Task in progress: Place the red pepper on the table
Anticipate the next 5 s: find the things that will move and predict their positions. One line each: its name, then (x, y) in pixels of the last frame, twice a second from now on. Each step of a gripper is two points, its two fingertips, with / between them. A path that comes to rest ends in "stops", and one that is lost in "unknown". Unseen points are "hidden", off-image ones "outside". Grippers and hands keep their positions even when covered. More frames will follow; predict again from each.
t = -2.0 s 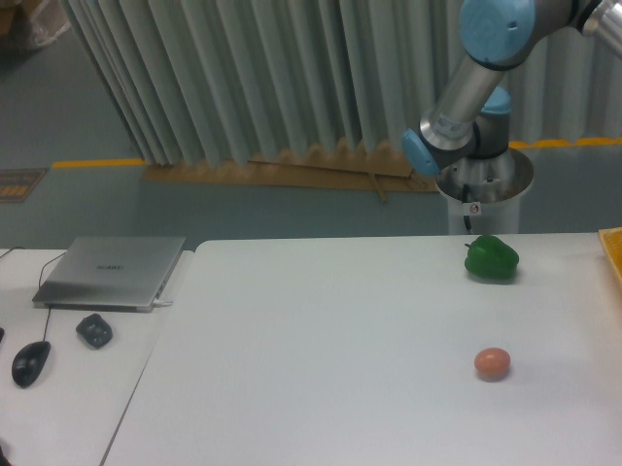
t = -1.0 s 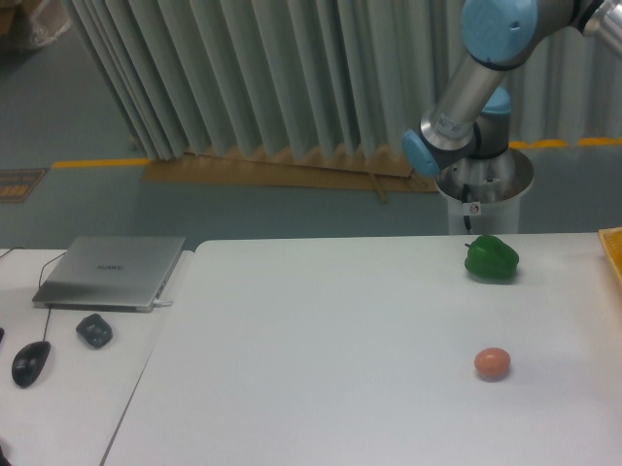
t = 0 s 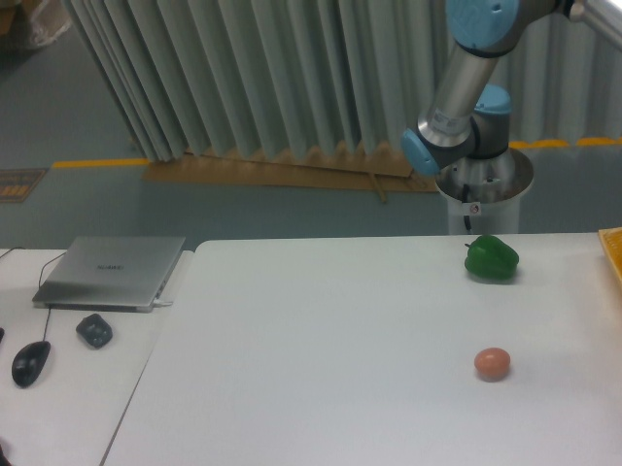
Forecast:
red bell pepper: hidden hidden (620, 324) (601, 333) (585, 354) (583, 367) (580, 377) (577, 385) stops
gripper: outside outside outside (620, 345)/(595, 324) (595, 364)/(568, 346) (595, 383)/(570, 364) (592, 397)/(567, 378) (591, 398)/(563, 378) (602, 399)/(554, 364) (606, 373)/(557, 341) (600, 370)/(551, 338)

